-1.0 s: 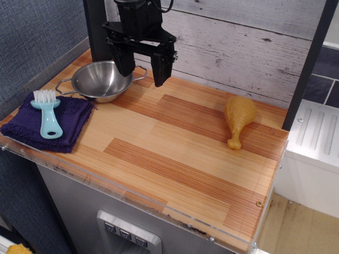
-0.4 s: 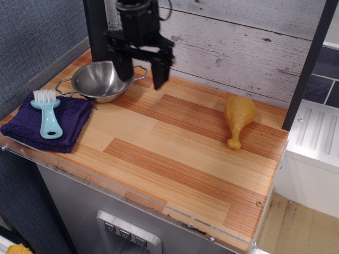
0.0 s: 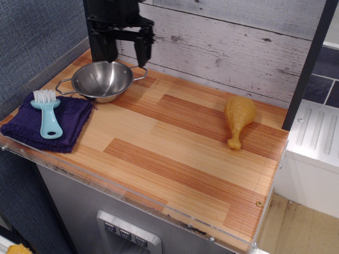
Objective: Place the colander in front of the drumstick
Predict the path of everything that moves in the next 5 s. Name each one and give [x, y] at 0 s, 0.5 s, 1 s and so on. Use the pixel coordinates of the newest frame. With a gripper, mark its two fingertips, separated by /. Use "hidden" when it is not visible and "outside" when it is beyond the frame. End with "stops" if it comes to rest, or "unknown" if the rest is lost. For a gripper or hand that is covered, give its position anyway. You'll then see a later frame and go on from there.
steel colander: [102, 81] [102, 81] [102, 81] [105, 75] [105, 55] [122, 65] [144, 93] [158, 118] [172, 143] [177, 150] [182, 151]
black robot gripper: [110, 62]/[141, 67] [109, 73]/[139, 81] [108, 84]/[135, 95] [120, 86]/[133, 95] [121, 56]/[131, 62] [140, 65]/[151, 70] [166, 96]/[177, 102] [179, 125]/[190, 133] [193, 155]/[204, 164] [185, 131]/[204, 140] [167, 76]/[197, 84]

